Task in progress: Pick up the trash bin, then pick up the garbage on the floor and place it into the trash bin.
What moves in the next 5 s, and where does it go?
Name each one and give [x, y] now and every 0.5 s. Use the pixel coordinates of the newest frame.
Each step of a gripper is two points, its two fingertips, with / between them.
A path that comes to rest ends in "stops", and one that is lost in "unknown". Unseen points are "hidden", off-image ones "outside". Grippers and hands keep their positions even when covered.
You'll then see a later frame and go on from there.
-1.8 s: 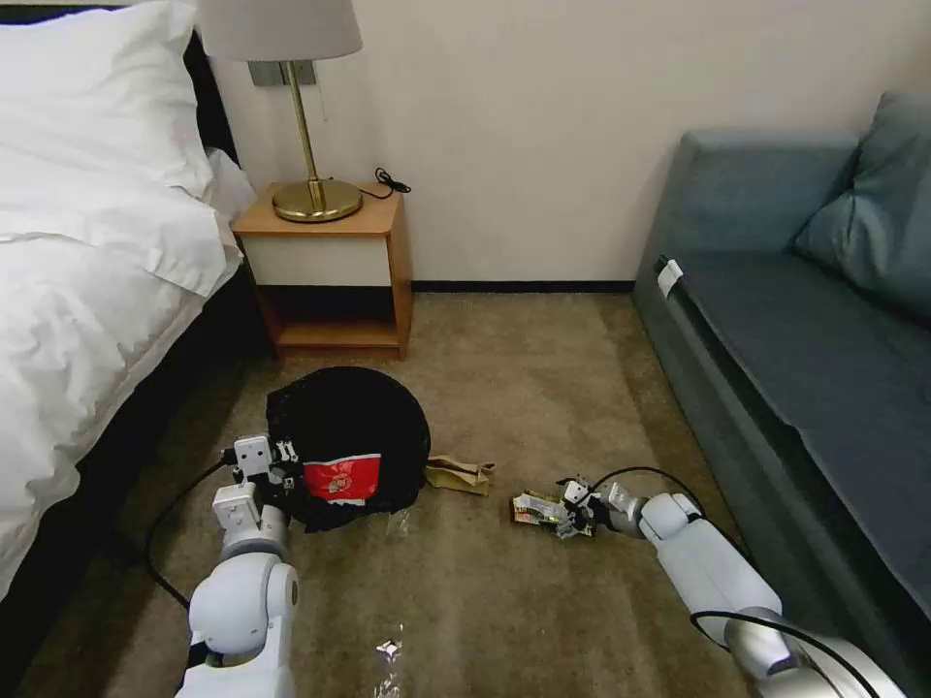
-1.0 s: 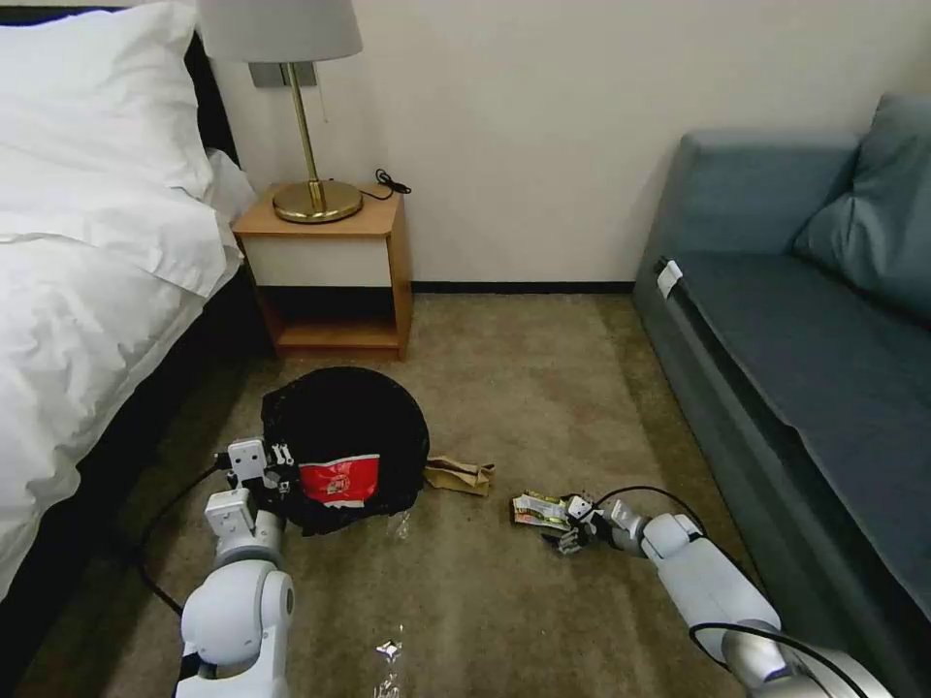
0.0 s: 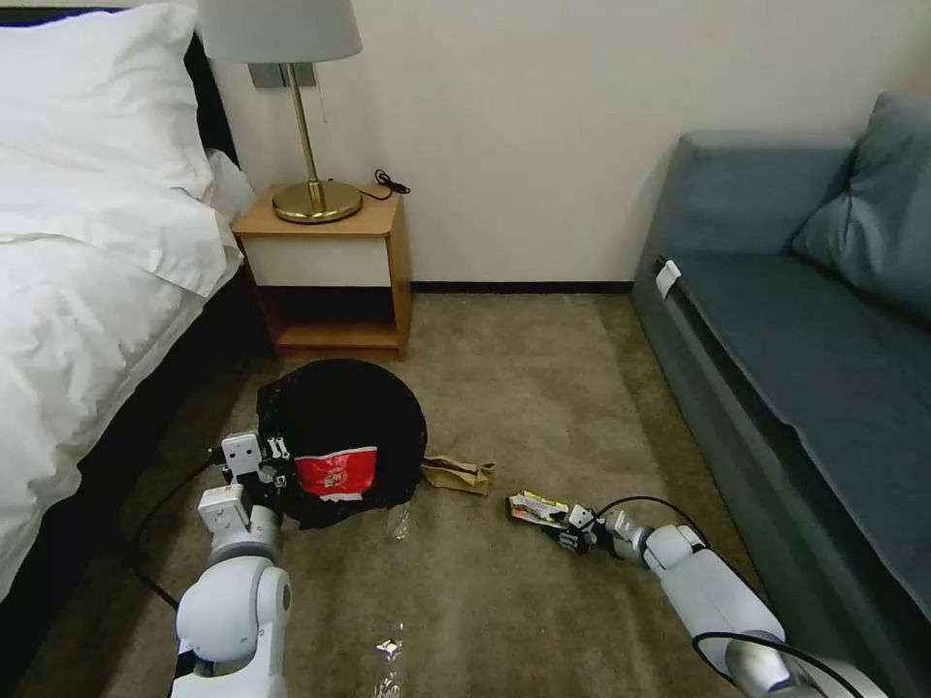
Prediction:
trash bin with black liner: [342, 441] [344, 441] [347, 445] [359, 449] [363, 448] [362, 446] [365, 445] [362, 444] [342, 441] [323, 435] [324, 432]
yellow and silver snack wrapper: [543, 512] [548, 504] [548, 464] [522, 375] [446, 329] [355, 354] [338, 405] [362, 455] [345, 454] [329, 448] [330, 445]
red snack packet: [336, 473] [337, 472] [342, 477] [353, 481] [357, 480] [356, 480] [359, 480] [356, 478] [337, 472] [320, 466] [321, 463]
robot's left gripper: [269, 424]/[272, 423] [268, 424]/[272, 424] [273, 428]/[277, 428] [292, 432]/[296, 431] [297, 431]/[300, 430] [292, 429]/[296, 428] [296, 427]/[299, 426] [295, 426]/[298, 426] [270, 426]/[273, 425] [251, 422]/[255, 421] [255, 419]/[258, 418]
robot's right gripper: [559, 521]/[553, 533] [562, 522]/[562, 522] [561, 474]/[561, 475] [523, 382]/[523, 382] [439, 351]/[438, 351] [354, 380]/[353, 380] [341, 422]/[339, 424] [358, 406]/[329, 432] [442, 323]/[399, 359] [482, 350]/[455, 387] [486, 410]/[475, 453]

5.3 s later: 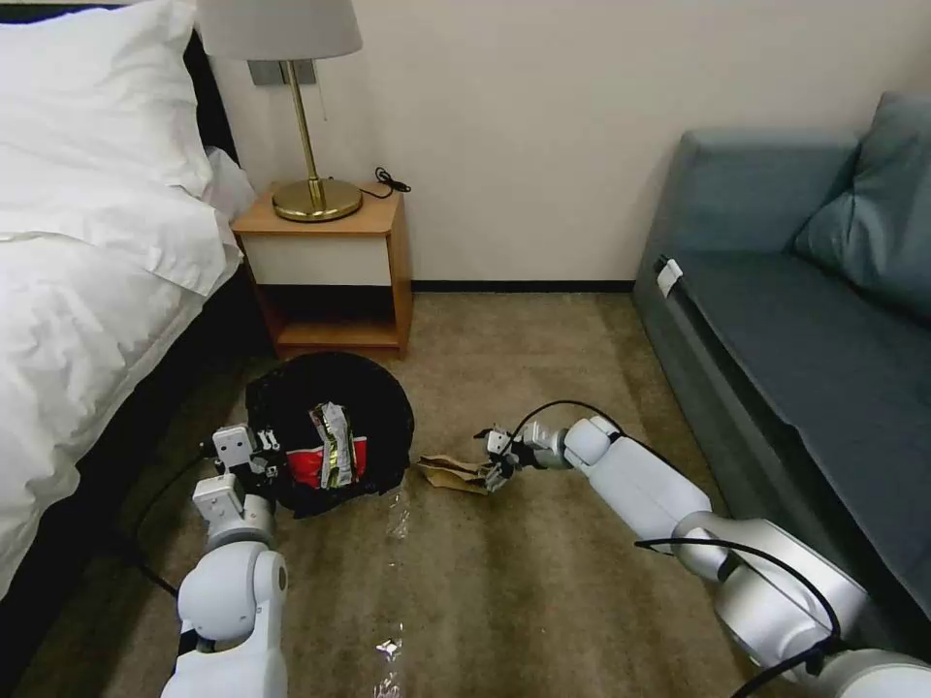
crumpled brown paper bag: [457, 474] [457, 474] [457, 474] [454, 474] [455, 461] [457, 448] [466, 431] [503, 395] [501, 348] [455, 315] [381, 329]
robot's right gripper: [477, 439]/[470, 483] [483, 458]/[473, 500] [484, 464]/[473, 504] [484, 477]/[478, 494] [481, 480]/[481, 480] [480, 465]/[480, 465] [487, 456]/[487, 456] [525, 420]/[525, 420] [537, 381]/[537, 381] [477, 336]/[476, 336] [419, 369]/[418, 370]

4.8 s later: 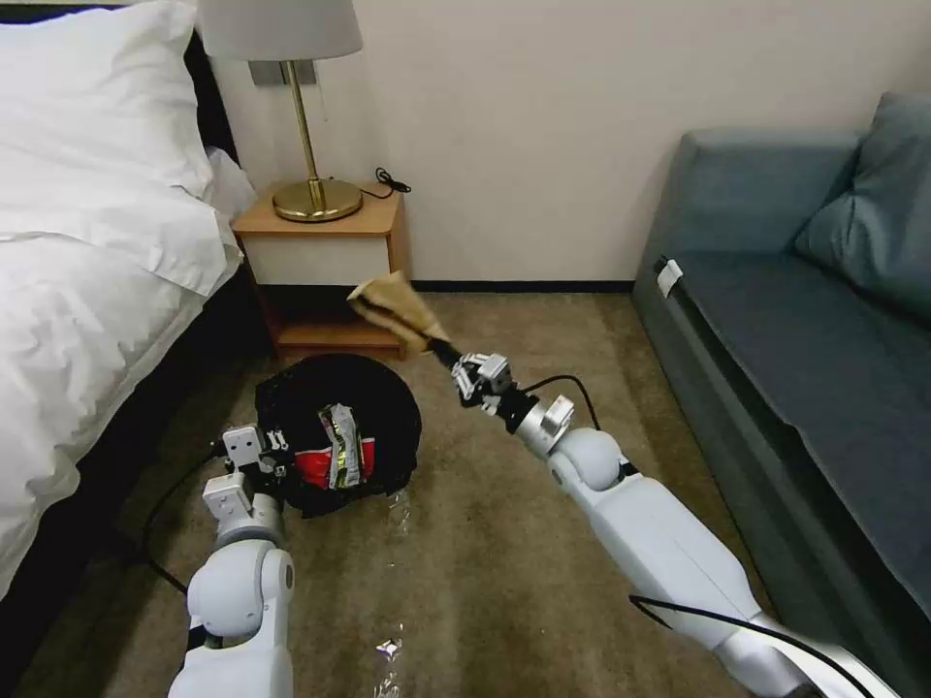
yellow and silver snack wrapper: [342, 445] [345, 444] [347, 442] [345, 437] [341, 436] [346, 430] [354, 425] [352, 428] [339, 435] stops
crumpled brown paper bag: [397, 311] [356, 356] [335, 394] [348, 458] [351, 464] [357, 457] [366, 445] [371, 439] hidden hidden hidden
red snack packet: [335, 464] [337, 461] [342, 459] [347, 460] [348, 461] [355, 455] [365, 447] [367, 449] [362, 459] stops
robot's left gripper: [268, 419]/[271, 418] [271, 417]/[275, 416] [277, 414]/[280, 413] [278, 415]/[282, 414] [280, 417]/[284, 417] [292, 413]/[295, 411] [288, 424]/[291, 423] [295, 427]/[297, 425] [280, 437]/[300, 422] [254, 434]/[300, 405] [237, 405]/[299, 391]
robot's right gripper: [430, 350]/[430, 350] [396, 387]/[396, 388] [377, 410]/[377, 411] [389, 398]/[375, 419] [478, 308]/[435, 341] [635, 333]/[581, 345] [681, 367]/[626, 380] [683, 383]/[629, 395] [680, 383]/[626, 397] [676, 384]/[622, 398] [710, 395]/[650, 402]

